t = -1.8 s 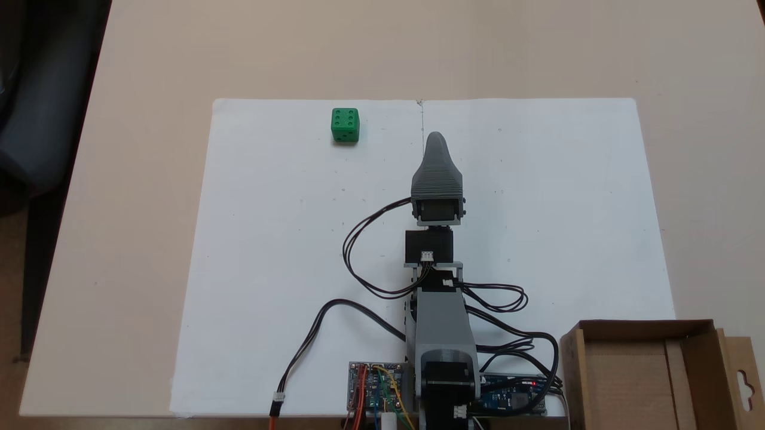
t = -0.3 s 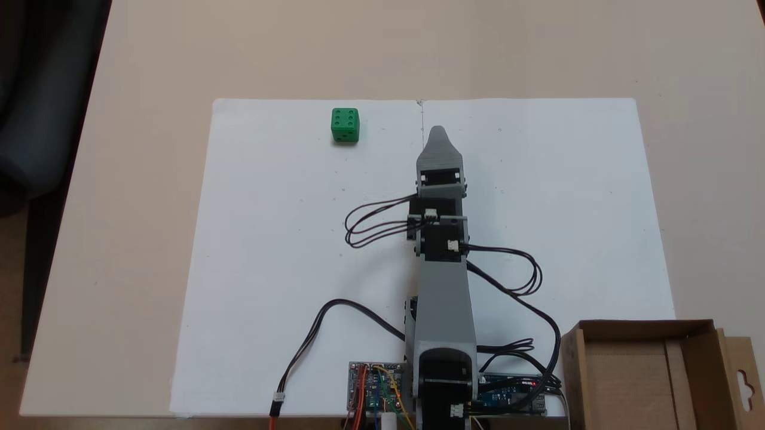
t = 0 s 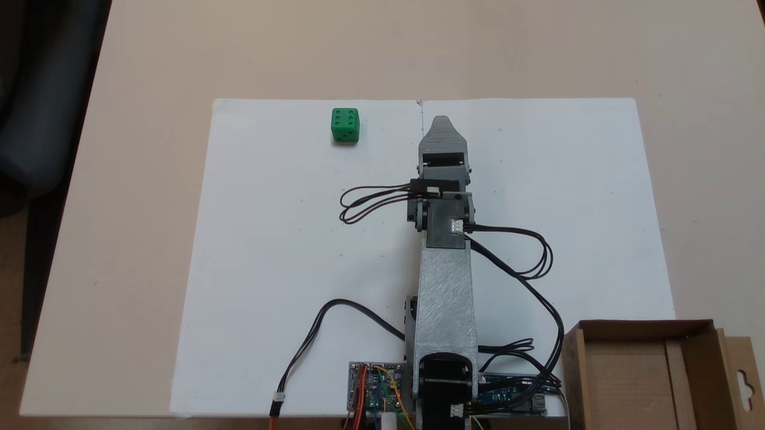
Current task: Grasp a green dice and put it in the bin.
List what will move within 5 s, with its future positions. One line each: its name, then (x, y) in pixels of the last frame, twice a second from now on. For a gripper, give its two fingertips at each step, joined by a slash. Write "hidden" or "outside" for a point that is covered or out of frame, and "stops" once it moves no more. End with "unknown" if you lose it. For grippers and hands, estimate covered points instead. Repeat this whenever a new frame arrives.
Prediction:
gripper: (438, 82)/(437, 124) (442, 27)/(441, 80) (431, 62)/(429, 114) (406, 63)/(404, 113) (355, 29)/(354, 81) (300, 23)/(302, 74) (318, 34)/(315, 78) (317, 26)/(310, 70) (321, 35)/(312, 76) (329, 44)/(319, 83) (329, 54)/(320, 92)

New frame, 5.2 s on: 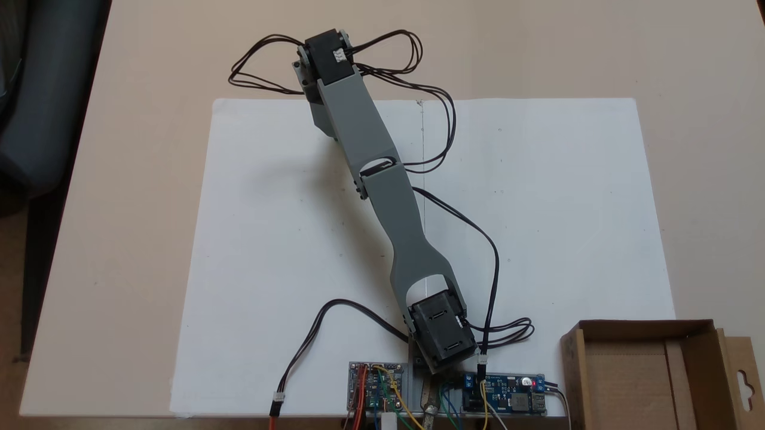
gripper: (329, 56)/(320, 93) (330, 56)/(320, 93) (326, 67)/(317, 104) (328, 80)/(320, 115) (330, 87)/(321, 121) (331, 91)/(322, 124) (331, 89)/(323, 122) (339, 86)/(329, 119) (339, 86)/(329, 119) (331, 103)/(326, 120) (345, 100)/(339, 117)

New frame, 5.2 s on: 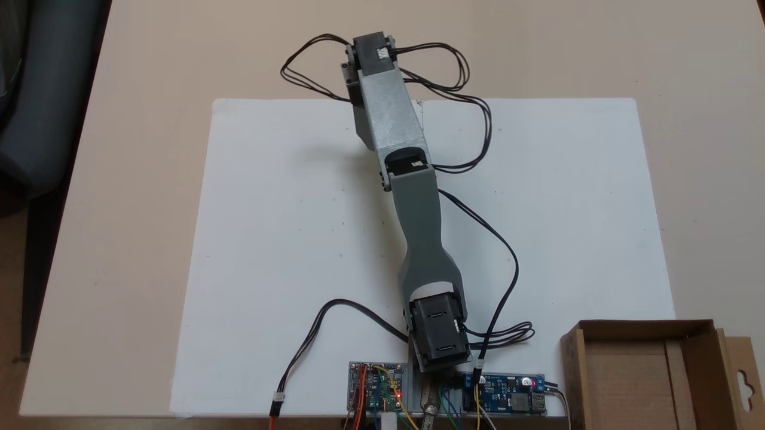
gripper: (376, 94)/(369, 110) (431, 58)/(425, 83) (577, 94)/(562, 117) (730, 218)/(704, 233) (751, 352)/(720, 358) (732, 388)/(703, 392) (754, 380)/(702, 389) outside/(731, 314) (650, 101)/(618, 140) (458, 73)/(454, 116) (429, 78)/(430, 118)

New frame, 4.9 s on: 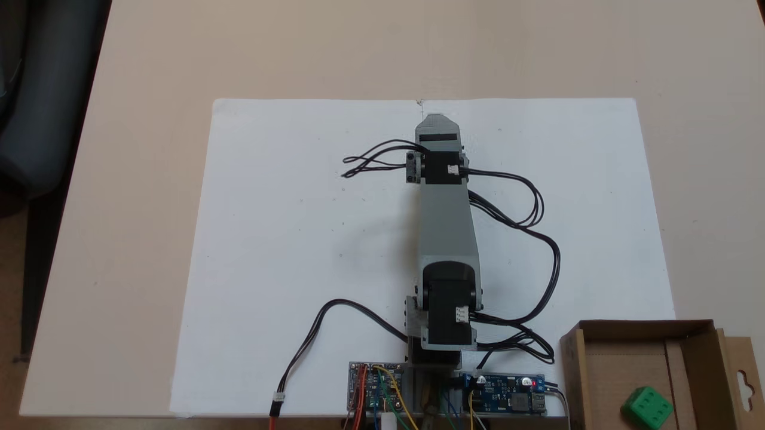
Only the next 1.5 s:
gripper: (429, 80)/(429, 120) (434, 102)/(434, 137) (436, 130)/(435, 154) (440, 133)/(439, 141)

